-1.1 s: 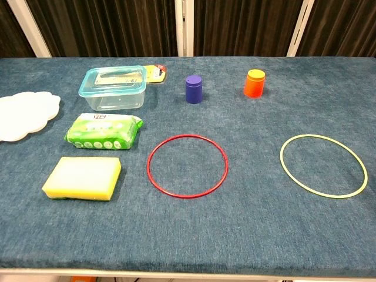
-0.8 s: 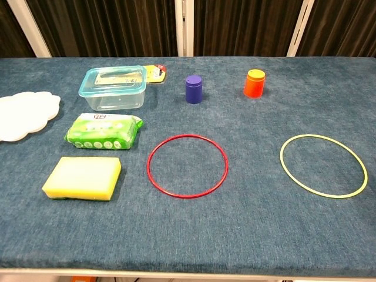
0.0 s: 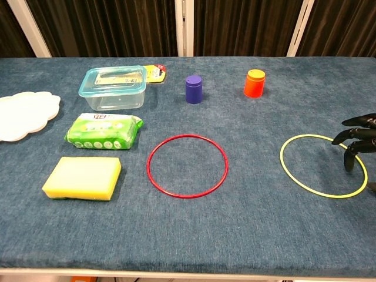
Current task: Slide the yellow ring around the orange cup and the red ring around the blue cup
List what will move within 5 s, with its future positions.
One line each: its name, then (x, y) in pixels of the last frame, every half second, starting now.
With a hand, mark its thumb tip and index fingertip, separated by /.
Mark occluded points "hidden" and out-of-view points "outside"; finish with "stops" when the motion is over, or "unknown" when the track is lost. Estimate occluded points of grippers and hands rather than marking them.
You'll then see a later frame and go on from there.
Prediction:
yellow ring: (324, 166) (324, 166) (341, 149) (331, 123) (315, 80) (281, 66) (274, 87) (272, 86) (270, 89) stops
five-fingered robot hand: (368, 185)/(349, 169) (367, 187)/(352, 176) (365, 185)/(362, 182) (356, 159)/(352, 155) (340, 115)/(335, 111) (305, 93)/(301, 90) (298, 102)/(291, 89) (293, 109)/(274, 91) (273, 147)/(242, 127) (243, 186)/(218, 171) (235, 182)/(224, 175)

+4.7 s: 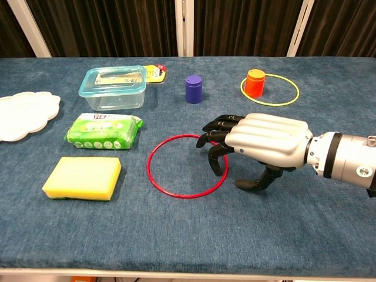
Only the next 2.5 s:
red ring: (187, 166) (195, 157) (207, 126) (213, 84) (211, 86) (208, 93)
five-fingered robot hand: (237, 184)/(219, 174) (234, 180)/(228, 176) (244, 147)/(239, 143) (245, 101)/(240, 97) (237, 103)/(222, 88) (300, 81)/(277, 37)

